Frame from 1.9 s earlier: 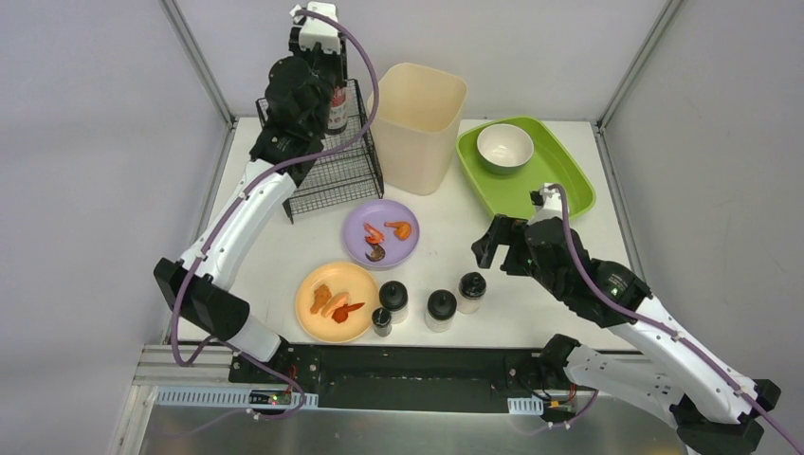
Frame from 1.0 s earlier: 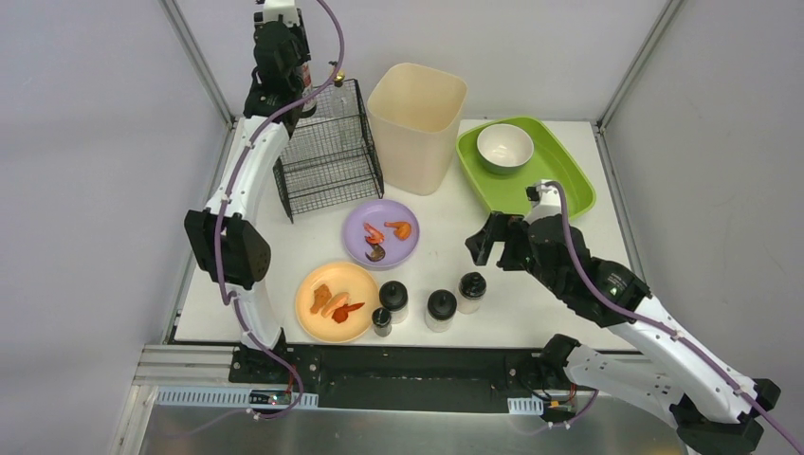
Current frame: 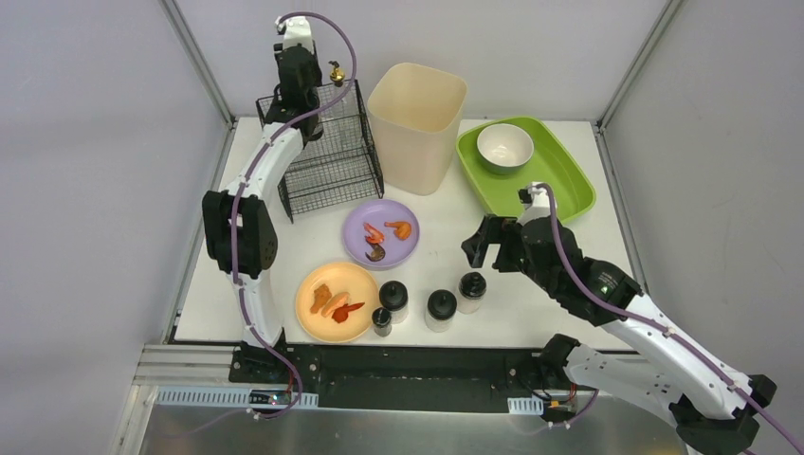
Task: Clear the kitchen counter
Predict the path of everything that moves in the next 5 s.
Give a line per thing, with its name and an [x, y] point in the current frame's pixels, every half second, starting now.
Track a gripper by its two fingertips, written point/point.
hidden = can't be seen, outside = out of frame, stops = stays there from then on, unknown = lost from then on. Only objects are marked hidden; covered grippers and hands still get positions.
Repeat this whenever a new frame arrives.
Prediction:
red-labelled sauce bottle: [308, 104] [307, 112] [306, 120] [305, 128] hidden hidden [305, 128] stops
robot's left gripper: [291, 61]/[303, 59] [298, 95]/[309, 94] [294, 96]/[306, 95] [286, 93]/[311, 88] [282, 91]/[316, 84] [293, 123]/[333, 114] [329, 197]/[366, 194] [350, 244]/[384, 245] [336, 258]/[370, 261] [320, 263]/[354, 269] [314, 262]/[349, 269]
robot's right gripper: [464, 243]/[501, 243] [466, 247]/[502, 247] [467, 250]/[502, 249] [466, 249]/[501, 249] [471, 250]/[507, 250] [482, 260]/[521, 261] [482, 263]/[521, 264] [471, 270]/[510, 271] [460, 272]/[498, 274] [452, 282]/[490, 281] [457, 285]/[485, 284]

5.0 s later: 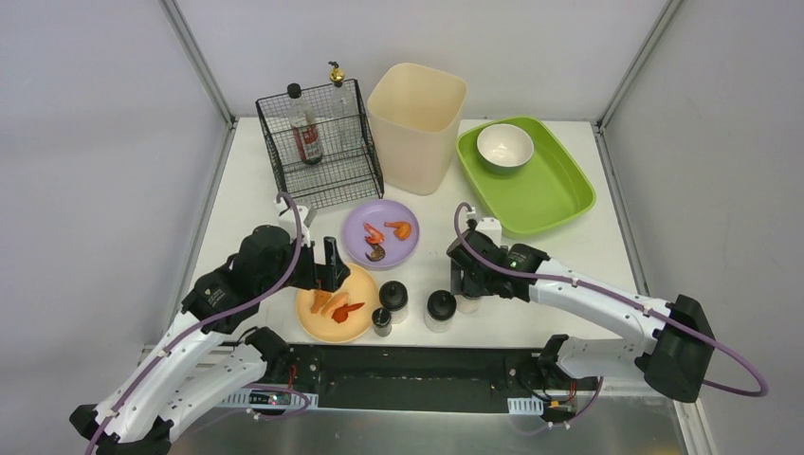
squeeze bottle with black nozzle: [469, 293] [457, 274] [426, 225] [387, 180] [357, 148] [343, 132] [345, 133] [344, 132] [346, 137] [348, 142] [350, 153]
robot's left gripper: [314, 262]/[349, 269] [309, 263]/[345, 270] [303, 260]/[338, 265] [279, 256]/[316, 254] stops
robot's right gripper: [457, 285]/[485, 284] [455, 270]/[479, 269] [422, 214]/[447, 212] [377, 169]/[402, 166] [350, 141]/[372, 138] [334, 128]/[356, 124] [338, 129]/[359, 126] [337, 127]/[358, 125] [338, 128]/[359, 127] [341, 134]/[362, 133] [337, 135]/[363, 131]

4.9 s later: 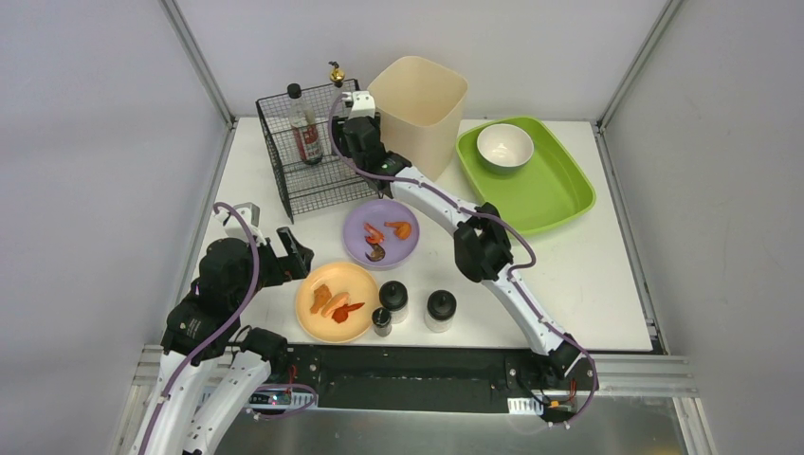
clear jar with black lid: [393, 300] [393, 300] [393, 300] [393, 300] [393, 300] [393, 300] [393, 300] [393, 300] [390, 300] [366, 242] [342, 181]
robot's left gripper: [274, 256]/[311, 250] [274, 256]/[311, 250] [275, 256]/[312, 251] [304, 259]/[338, 258] [351, 262]/[388, 273] [380, 269]/[415, 286] [384, 277]/[418, 294] [383, 284]/[412, 298] [379, 288]/[399, 297] [375, 235]/[398, 243] [333, 151]/[359, 153]
robot's right gripper: [337, 135]/[362, 132] [336, 141]/[364, 135] [336, 148]/[371, 139] [410, 182]/[449, 179] [455, 244]/[492, 244] [460, 258]/[496, 260] [457, 260]/[494, 262] [456, 261]/[493, 263] stops

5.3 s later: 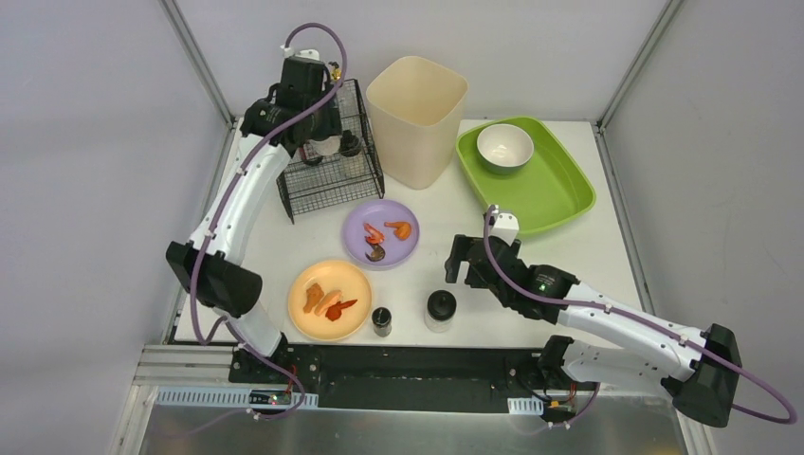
clear jar with black lid: [325, 140] [323, 147] [320, 155] [319, 162] stops
robot's left gripper: [307, 126]/[331, 124] [299, 126]/[321, 123] [306, 139]/[327, 135] [307, 154]/[327, 150] [301, 154]/[332, 147] [301, 133]/[340, 128] [342, 176]/[382, 182] [389, 239]/[425, 257] [421, 275]/[454, 299] [432, 291]/[463, 317] [432, 291]/[461, 315]
robot's right gripper: [447, 263]/[483, 265] [440, 263]/[476, 264] [439, 265]/[474, 266] [441, 269]/[477, 270] [441, 270]/[476, 270] [441, 269]/[477, 270] [454, 258]/[491, 261] [491, 246]/[530, 255] [505, 251]/[541, 266] [500, 251]/[535, 266] [499, 250]/[534, 265]

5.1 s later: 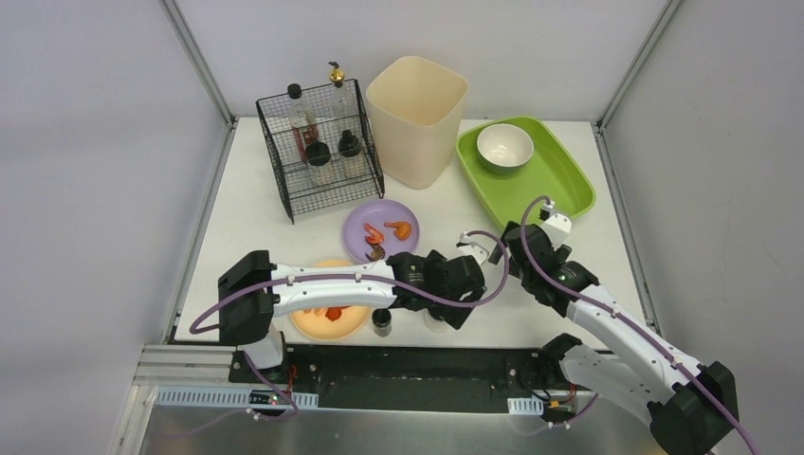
clear jar with black lid: [440, 310] [437, 309] [428, 284] [399, 203] [369, 165] [357, 165] [356, 172] stops
robot's left gripper: [433, 292]/[460, 315] [433, 296]/[453, 311] [421, 269]/[442, 282] [384, 184]/[409, 189] [349, 145]/[374, 143] [345, 149]/[368, 147] [344, 156]/[366, 155] [344, 163]/[365, 161] [337, 171]/[372, 167] [350, 180]/[388, 181] [359, 237]/[397, 247]
robot's right gripper: [499, 250]/[534, 265] [498, 251]/[532, 266] [496, 251]/[531, 266] [492, 252]/[526, 266] [487, 253]/[520, 267] [484, 255]/[517, 269] [482, 255]/[515, 269] stops

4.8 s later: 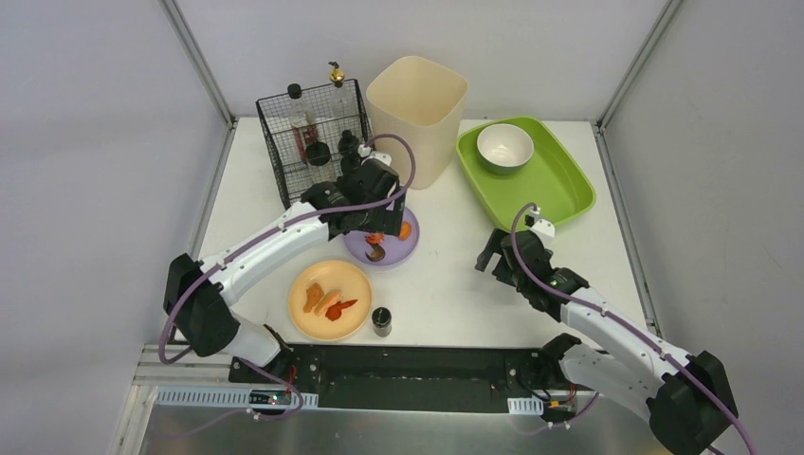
small black-capped spice shaker: [382, 322] [382, 322] [382, 322] [382, 322] [382, 322] [379, 314] hidden [326, 183] [306, 176] [313, 183] [315, 186]
robot's left gripper: [356, 217]/[394, 225] [364, 274]/[401, 288] [369, 301]/[405, 318] [369, 308]/[399, 321] [376, 312]/[391, 318] [376, 287]/[391, 293] [348, 226]/[364, 229] [312, 173]/[327, 171] [296, 170]/[310, 166] [305, 177]/[318, 173] [306, 178]/[320, 174]

